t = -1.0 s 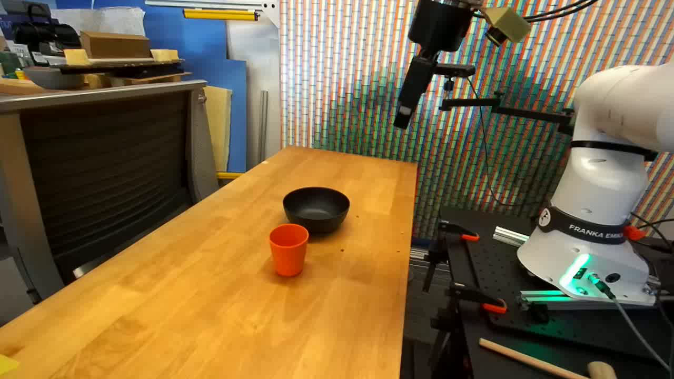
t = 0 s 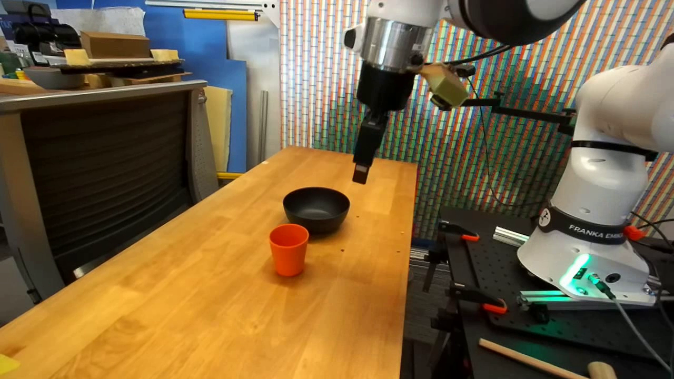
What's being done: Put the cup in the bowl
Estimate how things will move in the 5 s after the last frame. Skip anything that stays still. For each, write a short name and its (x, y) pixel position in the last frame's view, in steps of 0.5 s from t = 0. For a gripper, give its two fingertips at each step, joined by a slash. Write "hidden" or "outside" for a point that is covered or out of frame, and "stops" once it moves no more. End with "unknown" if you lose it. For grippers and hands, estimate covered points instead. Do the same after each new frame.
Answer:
orange plastic cup: (289, 249) (289, 249) (290, 249) (292, 247) (294, 246) (296, 246) (299, 246) (302, 246) (301, 211) (313, 178) (320, 181)
gripper: (367, 158)/(359, 181) (307, 176)/(297, 206) (283, 208)/(270, 236) (284, 216)/(277, 228) (296, 207)/(280, 233) (305, 205)/(288, 232) (308, 220)/(302, 231) (309, 226)/(307, 229) (312, 203)/(311, 205) (316, 148)/(315, 150) (336, 185)/(335, 187)

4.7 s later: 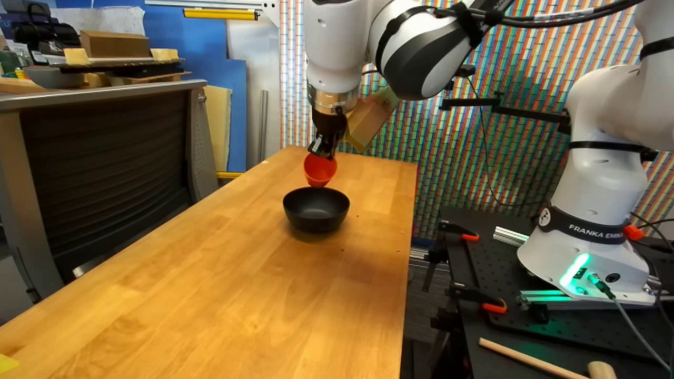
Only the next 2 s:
orange plastic cup: (319, 169) (321, 186) (323, 203) (329, 204) (321, 204)
gripper: (328, 156)/(327, 157) (334, 196)/(333, 197) (324, 181)/(317, 189) (326, 148)/(310, 173) (331, 125)/(323, 150)

